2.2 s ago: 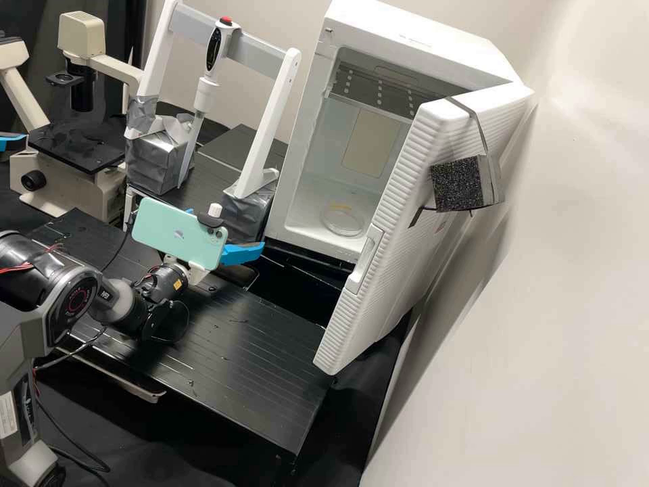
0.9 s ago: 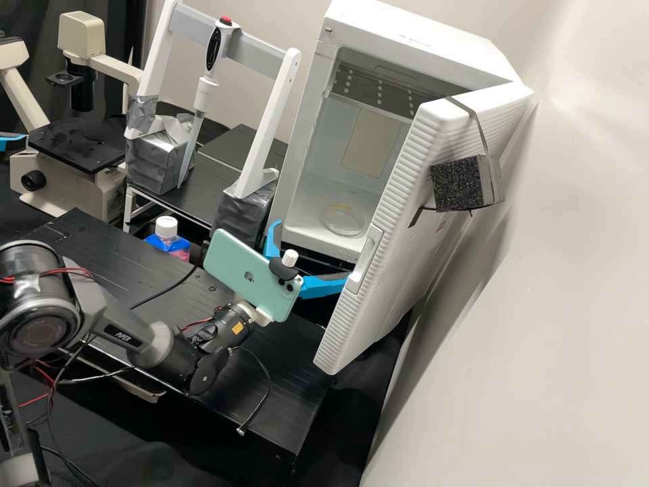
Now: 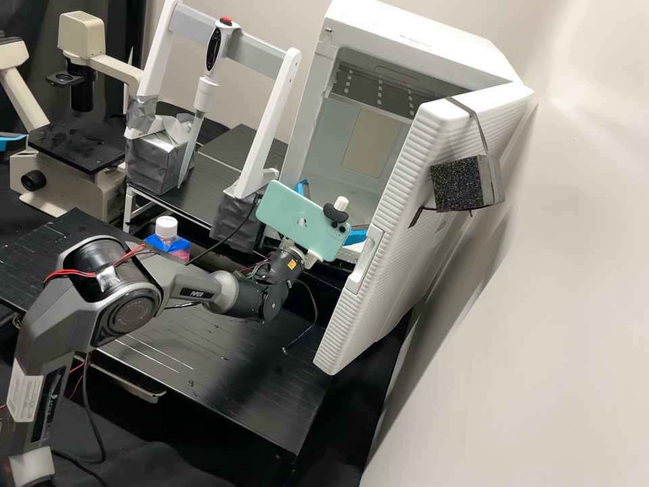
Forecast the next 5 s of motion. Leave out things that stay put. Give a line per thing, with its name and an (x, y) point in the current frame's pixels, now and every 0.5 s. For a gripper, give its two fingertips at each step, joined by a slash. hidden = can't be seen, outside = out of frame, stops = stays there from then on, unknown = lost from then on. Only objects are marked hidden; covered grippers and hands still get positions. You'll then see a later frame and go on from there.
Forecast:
robot's right gripper: (369, 229)/(303, 185) (370, 232)/(307, 189) (366, 240)/(305, 198) (368, 242)/(304, 207) (371, 244)/(308, 209) (357, 233)/(327, 216) (357, 236)/(328, 220) (357, 236)/(328, 220) (353, 238)/(324, 221) (359, 233)/(329, 215) (363, 232)/(332, 212)

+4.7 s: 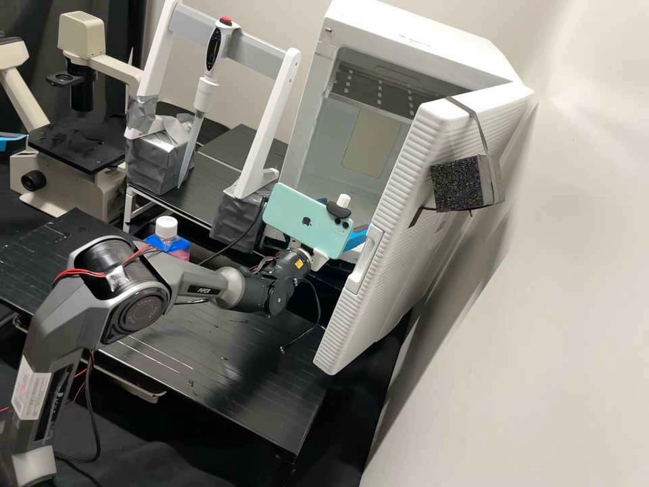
clear petri dish: (344, 215) (340, 227) (261, 217) (183, 207) (115, 193) (89, 161) (74, 152) hidden hidden hidden hidden
robot's right gripper: (361, 227)/(330, 208) (356, 243)/(325, 222) (322, 259)/(289, 236) (219, 228)/(177, 214) (133, 194)/(85, 190) (107, 153)/(60, 152) (107, 153)/(60, 151) (91, 135)/(46, 133) (90, 131)/(48, 128) (89, 137)/(49, 132) (94, 130)/(55, 127)

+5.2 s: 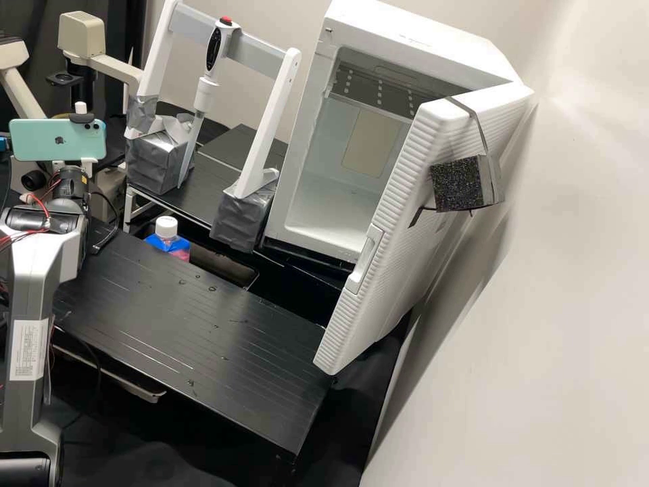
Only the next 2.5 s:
robot's right gripper: (96, 125)/(57, 122) (99, 131)/(62, 128) (104, 130)/(67, 127) (118, 134)/(39, 130) (118, 143)/(37, 140) (136, 158)/(49, 157)

